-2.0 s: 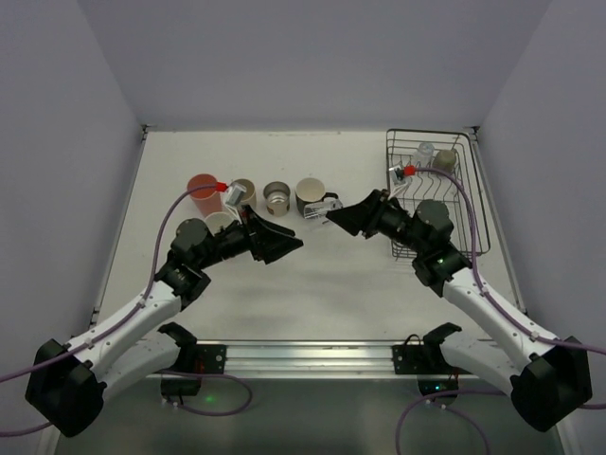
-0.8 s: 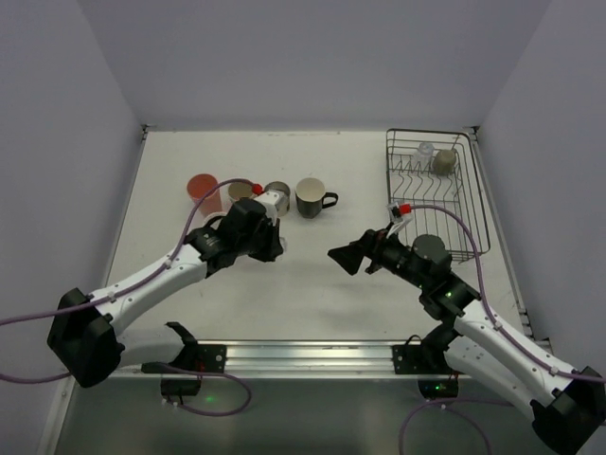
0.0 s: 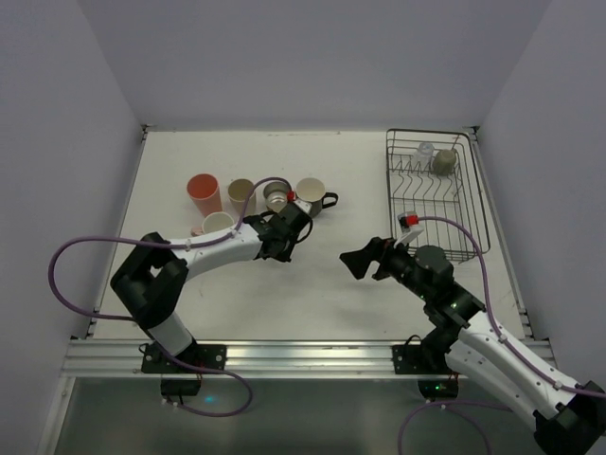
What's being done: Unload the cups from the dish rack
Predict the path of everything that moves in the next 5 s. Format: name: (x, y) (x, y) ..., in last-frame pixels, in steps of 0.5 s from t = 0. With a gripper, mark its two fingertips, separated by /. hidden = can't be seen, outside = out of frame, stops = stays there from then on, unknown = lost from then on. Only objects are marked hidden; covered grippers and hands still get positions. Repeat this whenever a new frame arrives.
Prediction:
clear glass tumbler: (423, 155) (423, 155) (423, 155) (423, 155) (423, 155) (423, 155) (404, 162) (343, 212) (320, 229) (294, 220) (282, 227)
robot's left gripper: (277, 251)/(282, 253) (270, 235)/(289, 243) (239, 206)/(270, 221) (245, 227)/(274, 246) (244, 224)/(272, 241) (244, 222)/(272, 239) (261, 224)/(284, 240) (303, 229)/(312, 238) (324, 239)/(325, 240) (300, 227)/(301, 228) (270, 243)/(271, 243)
robot's right gripper: (341, 255)/(365, 249) (349, 246)/(375, 245) (398, 176)/(419, 186) (417, 144)/(440, 152) (420, 146)/(443, 151) (418, 148)/(433, 151) (422, 123)/(438, 129) (351, 213)/(358, 213) (331, 230)/(332, 228) (331, 239)/(340, 234) (343, 244)/(362, 240)

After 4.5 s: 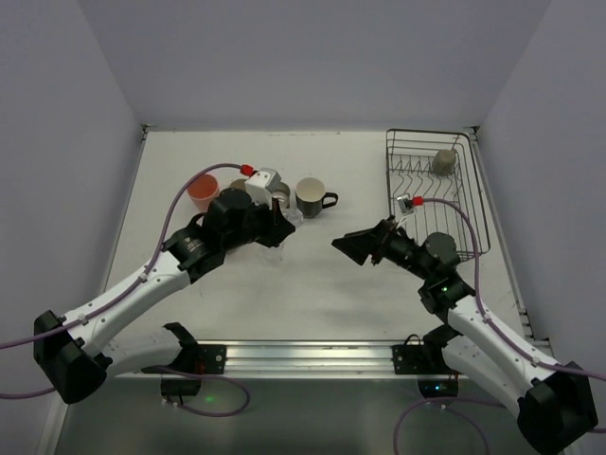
clear glass tumbler: (289, 219) (281, 228) (273, 237) (272, 241) stops
robot's left gripper: (292, 226)/(293, 227) (270, 243)/(271, 243) (272, 240)/(274, 241) (272, 241)/(274, 242) (272, 244)/(274, 246) (270, 245)/(280, 251) (262, 226)/(288, 242) (237, 214)/(267, 234) (246, 235)/(272, 257) stops
robot's right gripper: (333, 241)/(344, 235) (343, 244)/(363, 240) (343, 247)/(363, 243) (344, 246)/(364, 243) (343, 246)/(364, 243) (343, 247)/(364, 244) (344, 246)/(365, 245) (381, 185)/(395, 191) (428, 142)/(443, 149) (437, 146)/(461, 150) (435, 154)/(459, 155)

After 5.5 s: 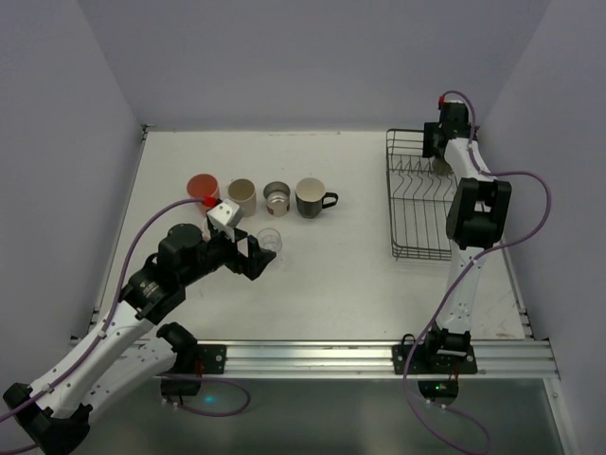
small olive-gray mug: (444, 161) (442, 162) (443, 161) hidden (385, 168) (364, 190) (342, 213) (329, 227) hidden hidden (318, 246)
robot's left gripper: (248, 233)/(274, 252) (248, 234)/(275, 253) (248, 233)/(275, 252) (249, 233)/(275, 251) (282, 234)/(299, 248) (323, 230)/(335, 240) (340, 235)/(343, 239) (337, 251)/(339, 253) (329, 253)/(331, 254) (317, 247)/(327, 256) (304, 216)/(334, 235)
robot's right gripper: (433, 155)/(459, 155) (433, 160)/(455, 160) (434, 144)/(457, 145) (421, 146)/(443, 152) (359, 173)/(374, 178) (342, 218)/(348, 222) (330, 224)/(335, 229) (340, 225)/(352, 231) (384, 226)/(406, 234) (396, 228)/(420, 235) (396, 230)/(422, 237)

